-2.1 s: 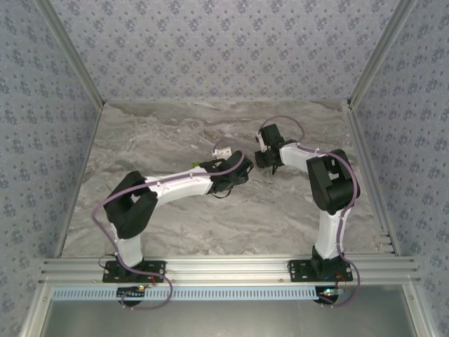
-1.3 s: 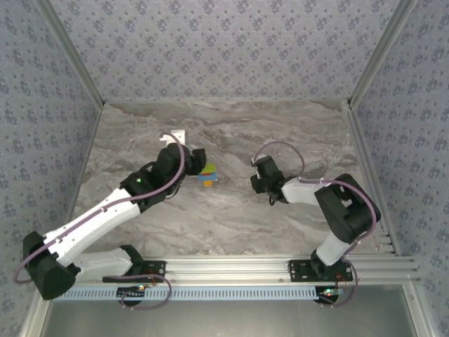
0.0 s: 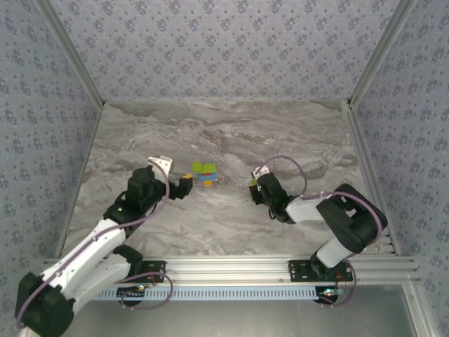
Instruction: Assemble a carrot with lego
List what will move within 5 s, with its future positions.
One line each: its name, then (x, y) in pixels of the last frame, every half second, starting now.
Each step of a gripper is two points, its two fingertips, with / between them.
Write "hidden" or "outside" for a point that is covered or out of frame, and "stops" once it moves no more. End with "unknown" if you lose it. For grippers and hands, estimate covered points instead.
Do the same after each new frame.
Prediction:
multicolored lego stack: (205, 173) (205, 173) (206, 173) (206, 173) (207, 173) (207, 173) (208, 174) (211, 181) (215, 195) (217, 201) (219, 206)
small green lego brick: (254, 183) (252, 182) (251, 182) (250, 182) (249, 182) (249, 182) (248, 180) (245, 174) (239, 167) (233, 175) (228, 182)
robot's left gripper: (166, 168)/(189, 176) (182, 172)/(202, 185) (188, 162)/(207, 175) (195, 158)/(212, 172) (201, 163)/(213, 174) (205, 166)/(213, 173) (207, 168)/(212, 173) (211, 175)/(215, 180) (216, 192)/(218, 197) (219, 197)/(220, 201) (220, 199)/(220, 203)
robot's right gripper: (253, 186)/(259, 183) (252, 187)/(258, 184) (250, 185)/(256, 182) (248, 185)/(254, 182) (248, 185)/(254, 182) (248, 185)/(254, 182) (247, 183)/(253, 181) (245, 177)/(250, 174) (237, 172)/(239, 168) (232, 184)/(233, 181) (229, 183)/(229, 180)

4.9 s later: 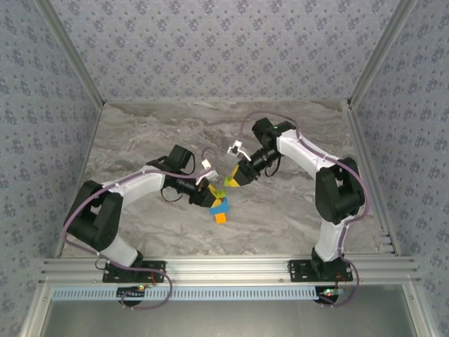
multicolored lego stack: (219, 206) (219, 206) (220, 207) (220, 208) (220, 208) (219, 208) (218, 210) (217, 209) (217, 203) (216, 192) (213, 182)
small green lego brick: (229, 181) (227, 185) (225, 188) (223, 190) (224, 190) (224, 191) (224, 193) (222, 192) (223, 187) (223, 177) (220, 171)
robot's left gripper: (219, 199)/(220, 203) (220, 200)/(220, 204) (220, 200)/(220, 204) (220, 201)/(221, 204) (220, 201)/(220, 204) (220, 200)/(220, 204) (219, 202)/(220, 206) (218, 201)/(218, 205) (218, 197)/(219, 201) (216, 189)/(218, 193) (211, 175)/(217, 182)
robot's right gripper: (230, 184)/(231, 181) (228, 188)/(228, 185) (229, 190)/(228, 188) (226, 192)/(226, 190) (227, 192)/(227, 190) (228, 193)/(228, 191) (227, 196)/(227, 193) (226, 195)/(226, 193) (227, 196)/(228, 190) (239, 173)/(247, 162) (244, 170)/(256, 162)

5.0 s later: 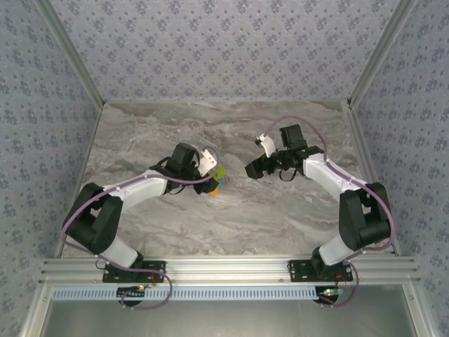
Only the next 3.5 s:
multicolored lego stack: (213, 182) (214, 182) (214, 183) (204, 176) (199, 172) stops
small green lego brick: (220, 171) (220, 171) (220, 172) (203, 163) (199, 158) stops
robot's left gripper: (212, 176)/(218, 183) (210, 175)/(222, 190) (199, 164)/(214, 180) (191, 157)/(207, 171) (133, 155)/(158, 157) (126, 162)/(149, 161) (131, 169)/(154, 168) (128, 161)/(151, 159)
robot's right gripper: (244, 170)/(255, 161) (243, 171)/(254, 163) (241, 174)/(251, 166) (239, 176)/(249, 168) (282, 156)/(305, 153) (306, 166)/(329, 169) (303, 161)/(327, 164) (303, 161)/(327, 164)

